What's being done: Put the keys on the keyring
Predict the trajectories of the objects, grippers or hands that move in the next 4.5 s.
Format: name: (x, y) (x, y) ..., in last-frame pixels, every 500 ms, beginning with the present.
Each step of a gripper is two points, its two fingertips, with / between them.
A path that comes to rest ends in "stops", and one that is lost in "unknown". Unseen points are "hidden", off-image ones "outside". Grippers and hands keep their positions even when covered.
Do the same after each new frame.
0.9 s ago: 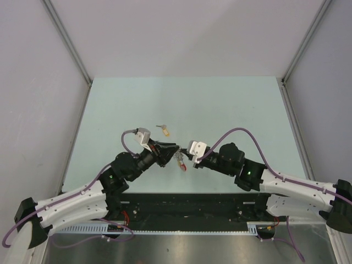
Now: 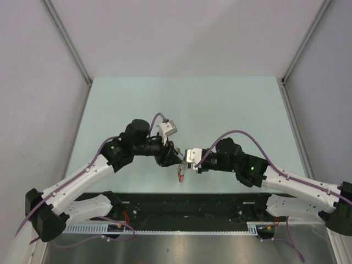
metal keyring with red handle: (181, 169) (180, 170) (179, 169) (177, 165) (179, 162) (186, 152) (195, 141) (203, 137) stops
key with bright yellow tag: hidden hidden hidden (179, 169) (179, 168) (189, 160) (202, 151) hidden (218, 147) (218, 147)
robot's left gripper: (178, 154)/(182, 161) (181, 158)/(183, 162) (181, 157)/(181, 157) (176, 153)/(176, 153) (176, 147)/(176, 148) (140, 123)/(158, 131) (119, 132)/(140, 134) (107, 133)/(128, 132) (98, 134)/(119, 132) (88, 136)/(109, 133)
robot's right gripper: (184, 158)/(184, 158) (184, 159)/(184, 159) (185, 158)/(185, 158) (181, 156)/(181, 156) (180, 153)/(180, 153) (201, 130)/(201, 130) (214, 118)/(214, 118) (215, 150)/(216, 149) (224, 130)/(242, 131) (256, 125)/(277, 127)

